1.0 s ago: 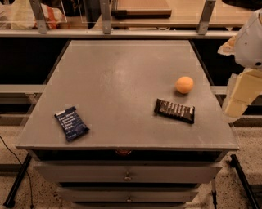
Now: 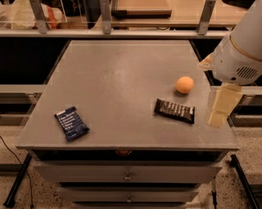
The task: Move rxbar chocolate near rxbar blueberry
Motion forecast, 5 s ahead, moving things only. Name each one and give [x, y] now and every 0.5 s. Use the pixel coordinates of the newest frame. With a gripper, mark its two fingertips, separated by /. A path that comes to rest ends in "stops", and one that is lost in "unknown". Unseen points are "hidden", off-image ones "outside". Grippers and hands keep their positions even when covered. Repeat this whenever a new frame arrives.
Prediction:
black chocolate rxbar: [174, 111] [174, 111] [174, 111] [174, 111] [174, 111] [175, 112] [175, 113] [176, 113] [180, 107] [179, 95] [169, 93]
robot gripper: [214, 125]/[199, 67] [202, 128]/[191, 81] [190, 132]/[182, 96] [183, 130]/[176, 100] [180, 128]/[174, 98] [179, 125]/[173, 98] [178, 120]/[175, 104] [179, 120]/[175, 104] [183, 115]/[179, 99] [182, 101]/[175, 86] [173, 100]/[166, 83]

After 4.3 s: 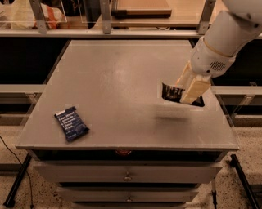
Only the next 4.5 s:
black chocolate rxbar: [183, 95] [172, 93] [162, 91] [145, 91] [118, 94] [95, 97] [83, 99] [81, 102] [80, 111] [81, 111]
robot gripper: [185, 102]/[179, 87] [176, 100]/[169, 84] [166, 98]/[159, 81] [150, 98]/[142, 80] [123, 100]/[114, 84] [101, 103]/[92, 87] [89, 104]/[80, 89] [86, 105]/[78, 89] [85, 107]/[76, 90] [93, 116]/[72, 75]

